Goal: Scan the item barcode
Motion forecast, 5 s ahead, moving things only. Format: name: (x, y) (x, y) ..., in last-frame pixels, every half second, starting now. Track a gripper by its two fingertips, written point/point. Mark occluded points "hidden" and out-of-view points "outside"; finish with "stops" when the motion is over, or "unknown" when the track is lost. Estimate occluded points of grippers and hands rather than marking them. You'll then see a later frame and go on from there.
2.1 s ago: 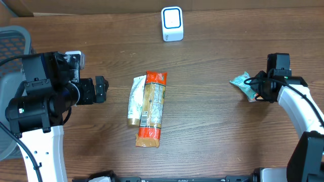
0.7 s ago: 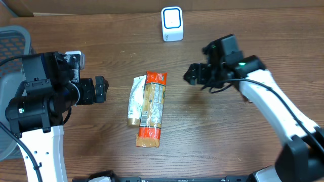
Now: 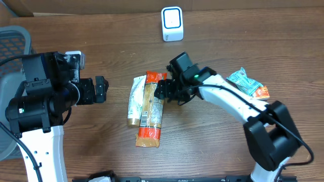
spaghetti pack with orange ends: (152, 109) (152, 109) (152, 109) (150, 109) (166, 110) (194, 96) (184, 101) (191, 103) (191, 103) (188, 103) (181, 106)
robot's right gripper: (155, 96)/(170, 97) (156, 102)/(166, 104) (153, 107)/(162, 108) (155, 107)/(157, 107) (169, 109)/(171, 109) (193, 95)/(194, 95) (178, 101)/(186, 97) (178, 101)/(197, 93) (189, 94)/(205, 90) (185, 102)/(197, 98) (182, 106)/(187, 105)

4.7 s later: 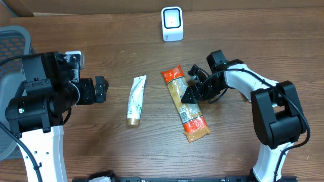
spaghetti pack with orange ends: (185, 104) (179, 108) (192, 101) (202, 100) (194, 103) (189, 105) (197, 99) (200, 97) (193, 94) (188, 99) (186, 97)
robot's right gripper: (183, 103)/(192, 100) (184, 106)/(184, 106) (194, 100)/(196, 100) (208, 102)/(209, 101) (190, 105)/(195, 103) (180, 109)/(196, 103) (193, 103)/(205, 99) (203, 97)/(204, 97) (192, 94)/(192, 94) (186, 105)/(193, 103) (189, 105)/(190, 105)

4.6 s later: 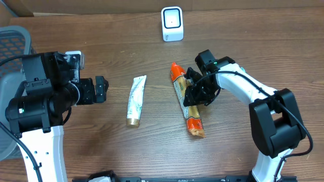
spaghetti pack with orange ends: (187, 100) (186, 96) (184, 92) (193, 93) (204, 96) (204, 97) (190, 98) (192, 94) (193, 81) stops
robot's right gripper: (185, 106)/(192, 105) (190, 105)/(191, 104) (185, 102)/(186, 102) (195, 101)/(196, 101) (207, 96)/(217, 97) (199, 97)/(212, 98) (193, 102)/(195, 102) (193, 96)/(194, 97) (195, 87)/(196, 86) stops

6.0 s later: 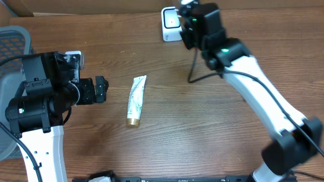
spaghetti pack with orange ends: hidden (173, 7) (166, 13) (161, 17) (166, 33) (206, 58) (246, 82) (279, 102) stops
robot's right gripper: (187, 19)/(189, 17) (178, 9)/(179, 8) (175, 14)/(176, 13) (166, 17)/(167, 16) (169, 29)/(169, 28) (201, 37)/(203, 36) (267, 70)/(268, 71) (265, 84)/(280, 99) (220, 58)/(238, 66) (150, 85)/(167, 87) (142, 90)/(159, 90)

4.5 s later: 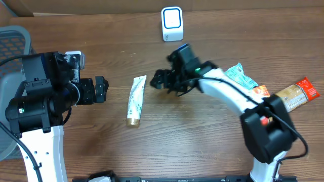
white tube with gold cap: (136, 101) (136, 101) (136, 101) (136, 101) (143, 102) (162, 104) (162, 105) (162, 110) (162, 116) stops
robot's right gripper: (150, 85)/(167, 87) (142, 90)/(159, 90) (138, 80)/(152, 78) (141, 80)/(147, 79) (159, 81)/(159, 81) (182, 104)/(194, 104) (178, 87)/(180, 86) (159, 97)/(159, 97) (165, 106)/(165, 106) (159, 106)/(163, 105) (157, 108)/(157, 108)

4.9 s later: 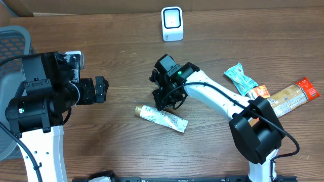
white tube with gold cap: (161, 118) (161, 118) (162, 118) (163, 113) (166, 106) (170, 101) stops
robot's right gripper: (157, 107)/(157, 107) (154, 113)/(154, 113) (151, 118)/(151, 118) (151, 119)/(151, 119) (155, 105)/(155, 105) (160, 91)/(160, 91) (163, 79)/(163, 79) (179, 76)/(179, 76) (176, 83)/(176, 83) (173, 92)/(173, 92) (171, 94)/(171, 94)

